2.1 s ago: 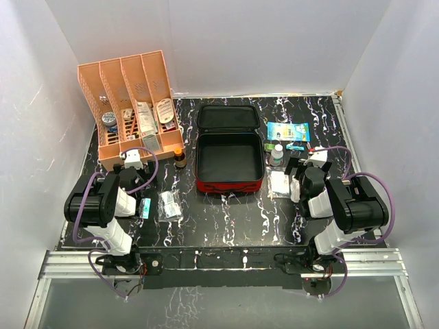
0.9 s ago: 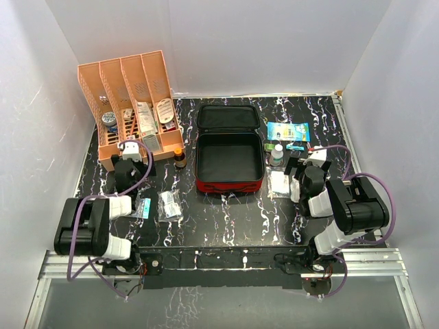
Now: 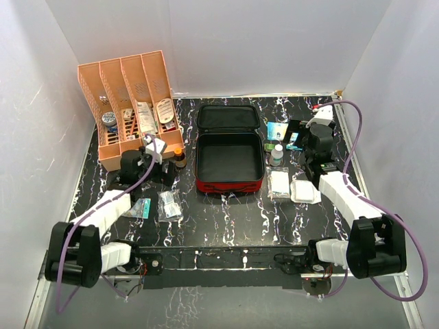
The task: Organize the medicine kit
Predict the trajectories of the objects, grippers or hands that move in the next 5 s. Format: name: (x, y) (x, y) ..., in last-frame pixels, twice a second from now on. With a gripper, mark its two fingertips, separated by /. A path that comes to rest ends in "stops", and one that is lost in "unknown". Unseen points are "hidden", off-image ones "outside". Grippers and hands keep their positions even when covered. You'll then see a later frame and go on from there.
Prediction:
brown bottle with orange cap: (180, 158) (180, 158) (181, 157) (182, 157) (182, 157) (182, 156) (189, 140) (209, 133) (239, 144) (253, 154) (255, 156)
robot's left gripper: (159, 162)/(178, 171) (173, 161)/(188, 171) (178, 159)/(190, 165) (179, 158)/(192, 163) (182, 155)/(192, 158) (183, 154)/(191, 156) (190, 140)/(197, 143) (221, 147)/(226, 151) (243, 155)/(247, 157) (256, 165)/(259, 167) (256, 163)/(261, 165)
robot's right gripper: (289, 127)/(313, 130) (291, 129)/(315, 132) (290, 131)/(314, 133) (289, 132)/(313, 135) (288, 134)/(311, 136) (285, 141)/(308, 143) (285, 139)/(309, 142) (295, 137)/(318, 143) (308, 134)/(333, 143) (309, 137)/(334, 146) (306, 139)/(331, 147)

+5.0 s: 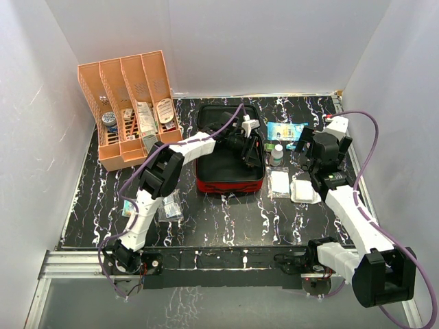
robot's left gripper: (256, 163)/(261, 165) (254, 167)/(261, 169) (248, 163)/(259, 168) (239, 161)/(251, 168) (230, 143)/(244, 151) (219, 137)/(233, 143) (218, 137)/(232, 144) (218, 138)/(232, 144) (219, 138)/(233, 144) (219, 141)/(233, 147) (220, 146)/(233, 151)
robot's right gripper: (306, 139)/(331, 146) (306, 142)/(330, 149) (305, 144)/(330, 151) (302, 152)/(327, 159) (293, 159)/(316, 165) (276, 160)/(298, 163) (271, 154)/(293, 157) (270, 152)/(291, 156) (271, 153)/(289, 157) (269, 160)/(285, 164) (270, 158)/(283, 161)

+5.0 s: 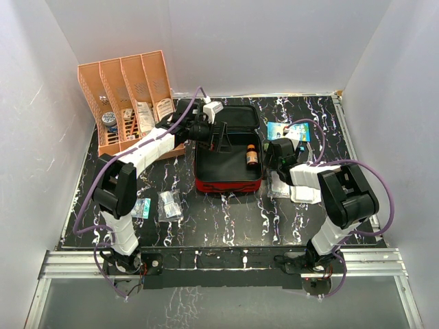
white bottle with green label: hidden hidden hidden hidden hidden (243, 141) (240, 149) (241, 161) (240, 157) (238, 154) (239, 153)
robot's left gripper: (220, 145)/(233, 150) (219, 151)/(231, 157) (219, 153)/(231, 159) (218, 140)/(231, 147) (200, 126)/(218, 134) (194, 126)/(212, 134) (192, 127)/(210, 135) stops
robot's right gripper: (270, 158)/(283, 161) (271, 157)/(283, 160) (273, 156)/(281, 158) (277, 142)/(285, 144) (259, 118)/(268, 119) (239, 143)/(247, 143) (235, 154)/(243, 154) (237, 167)/(245, 167) (236, 159)/(245, 159) (235, 158)/(248, 158) (255, 127)/(269, 128)

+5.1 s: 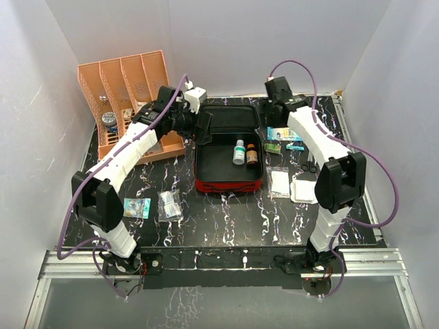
small green box: (272, 148) (272, 148) (272, 148) (272, 148) (272, 148) (272, 148) (276, 147) (281, 145) (279, 128) (250, 126) (229, 135)
robot's left gripper: (192, 130)/(210, 139) (191, 134)/(209, 144) (192, 136)/(209, 145) (193, 138)/(210, 148) (193, 140)/(210, 150) (193, 140)/(210, 150) (193, 140)/(210, 149) (193, 140)/(210, 149) (191, 138)/(209, 147) (184, 135)/(203, 141) (180, 132)/(200, 137)
robot's right gripper: (265, 127)/(280, 125) (268, 151)/(277, 144) (277, 151)/(284, 139) (274, 157)/(280, 147) (274, 148)/(281, 137) (267, 152)/(272, 141) (268, 149)/(270, 146) (278, 145)/(280, 142) (280, 131)/(282, 129) (250, 129)/(253, 127) (228, 140)/(231, 138)

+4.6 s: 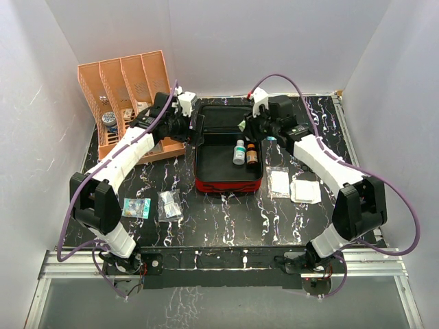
small green box: (244, 126) (226, 137) (224, 147) (225, 154) (226, 156) stops
robot's left gripper: (183, 134)/(202, 140) (179, 132)/(200, 137) (179, 130)/(200, 135) (179, 130)/(199, 135) (179, 129)/(199, 134) (177, 130)/(198, 135) (161, 158)/(183, 159) (160, 191)/(181, 185) (159, 208)/(178, 199) (163, 211)/(176, 205) (170, 202)/(171, 202)
robot's right gripper: (245, 131)/(248, 129) (226, 141)/(230, 139) (222, 147)/(226, 146) (224, 153)/(228, 153) (227, 153)/(232, 152) (225, 152)/(233, 151) (230, 135)/(252, 133) (241, 136)/(265, 135) (247, 149)/(270, 147) (248, 149)/(272, 147) (250, 150)/(274, 149)

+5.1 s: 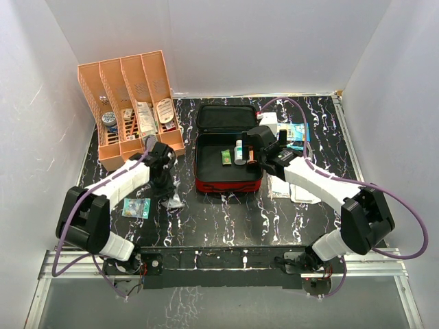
clear bag of white sachets: (171, 196) (190, 158) (208, 145) (210, 152) (214, 155) stops
robot's left gripper: (170, 198)/(171, 197) (183, 144)/(184, 144) (207, 146)/(208, 146) (210, 155)/(211, 155) (211, 160)/(212, 160) (214, 158)/(222, 158) (203, 147)/(221, 149) (145, 165)/(168, 165) (124, 193)/(146, 182) (127, 213)/(145, 197) (132, 218)/(145, 203)
robot's right gripper: (250, 150)/(274, 149) (261, 137)/(285, 138) (273, 127)/(298, 131) (279, 124)/(304, 129) (282, 126)/(308, 131) (285, 130)/(311, 136) (284, 131)/(309, 136) (275, 135)/(299, 138) (266, 139)/(291, 140) (263, 143)/(287, 143) (260, 147)/(284, 147)

